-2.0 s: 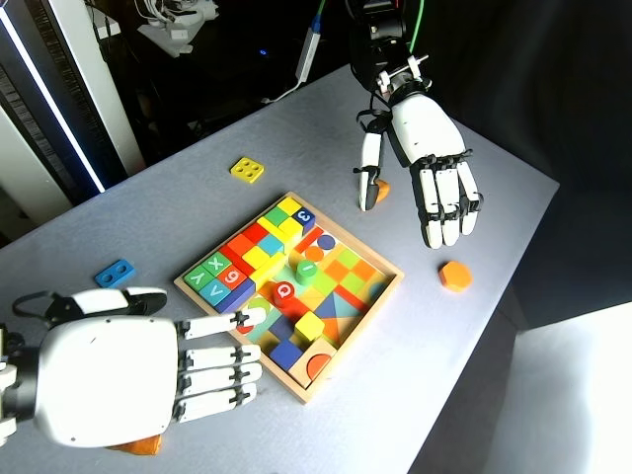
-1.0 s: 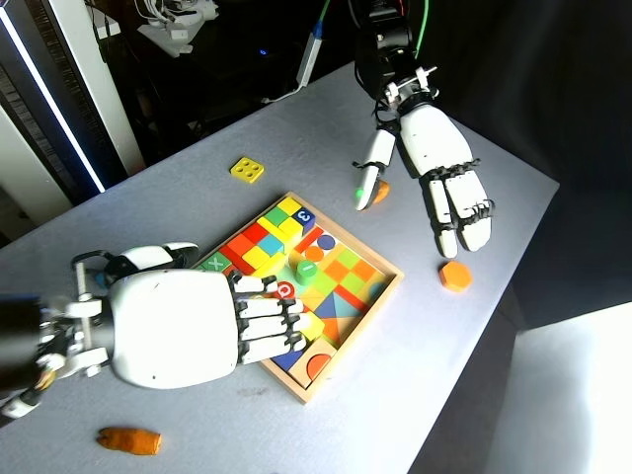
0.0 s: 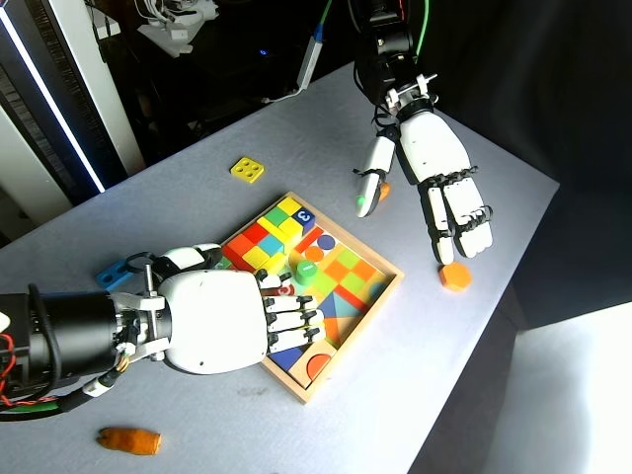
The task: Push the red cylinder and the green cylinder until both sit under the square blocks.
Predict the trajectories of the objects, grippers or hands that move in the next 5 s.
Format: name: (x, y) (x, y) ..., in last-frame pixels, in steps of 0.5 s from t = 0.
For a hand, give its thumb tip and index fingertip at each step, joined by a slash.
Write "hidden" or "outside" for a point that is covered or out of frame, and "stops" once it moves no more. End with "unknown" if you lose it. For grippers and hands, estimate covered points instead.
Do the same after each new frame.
left robot hand: (221, 252)/(289, 280) (224, 255)/(291, 284) (225, 258)/(291, 287) (226, 258)/(292, 287) (227, 257)/(293, 286) (227, 258)/(293, 285) (225, 260)/(290, 288) (219, 263)/(285, 292) (216, 266)/(283, 294) (222, 254)/(289, 283) (222, 250)/(288, 277)

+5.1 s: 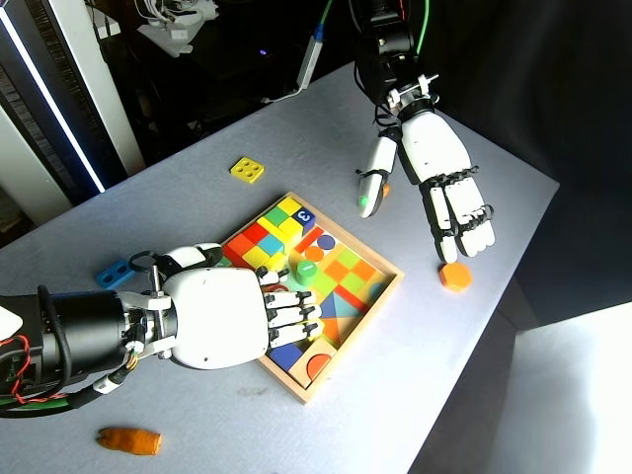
red cylinder: (278, 295) (277, 295) (276, 295) (276, 295) (272, 297) (265, 301) (258, 306) (250, 310) (244, 313) stops
left robot hand: (221, 250)/(287, 276) (222, 257)/(286, 283) (221, 259)/(285, 286) (221, 260)/(285, 286) (218, 261)/(281, 288) (212, 264)/(275, 292) (204, 268)/(267, 297) (195, 271)/(257, 301) (188, 274)/(250, 304) (184, 274)/(246, 305) (179, 275)/(242, 307)

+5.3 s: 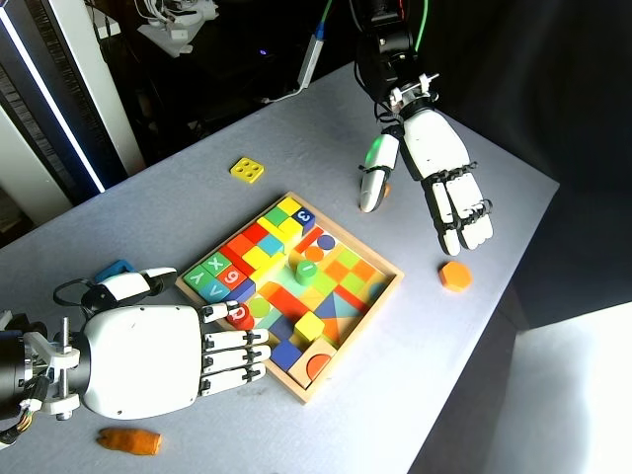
left robot hand: (177, 276)/(239, 308) (178, 276)/(241, 309) (187, 268)/(252, 302) (201, 255)/(267, 286) (221, 236)/(284, 262) (238, 225)/(299, 245) (248, 225)/(309, 245) (253, 227)/(314, 247) (255, 231)/(315, 251) stops
right robot hand: (365, 211)/(453, 255) (364, 212)/(452, 256) (363, 212)/(451, 256) (362, 215)/(450, 260) (359, 221)/(446, 267) (356, 227)/(443, 274) (356, 229)/(442, 277) (356, 231)/(439, 278) stops

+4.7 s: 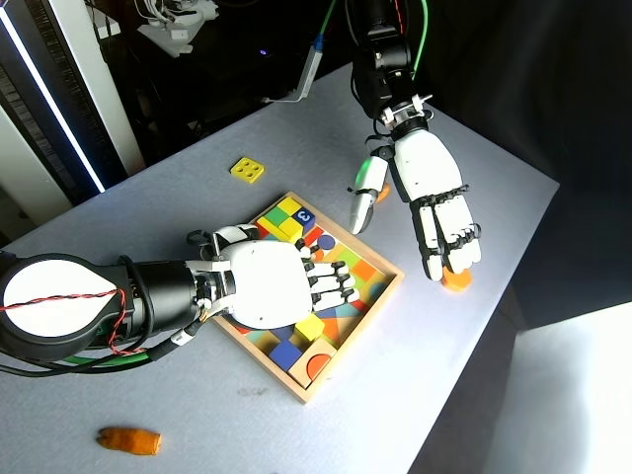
green cylinder: hidden hidden hidden (302, 272) (295, 275) (286, 277) (276, 284) (265, 292) (259, 297) stops
left robot hand: (259, 231)/(317, 251) (257, 232)/(316, 255) (258, 231)/(316, 255) (252, 231)/(309, 254) (247, 234)/(303, 259) (236, 239)/(293, 263) (226, 244)/(284, 269) (216, 250)/(273, 277) (208, 253)/(266, 281) (200, 257)/(261, 285) (200, 258)/(260, 285)

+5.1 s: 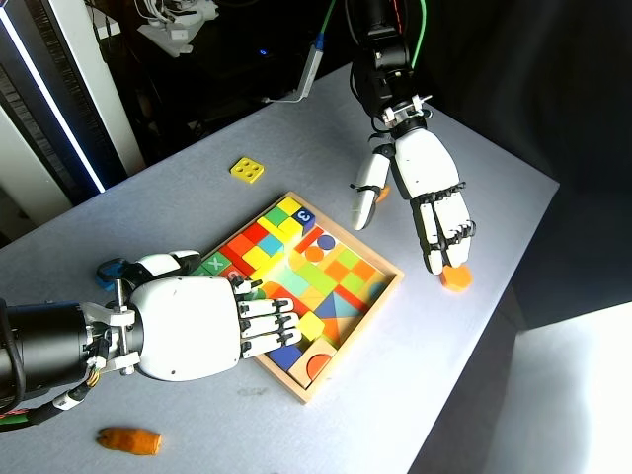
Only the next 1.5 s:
left robot hand: (200, 258)/(260, 285) (205, 249)/(279, 280) (203, 244)/(294, 281) (176, 247)/(285, 307)
right robot hand: (357, 229)/(436, 274) (357, 228)/(436, 272) (357, 215)/(439, 257) (355, 157)/(458, 190)

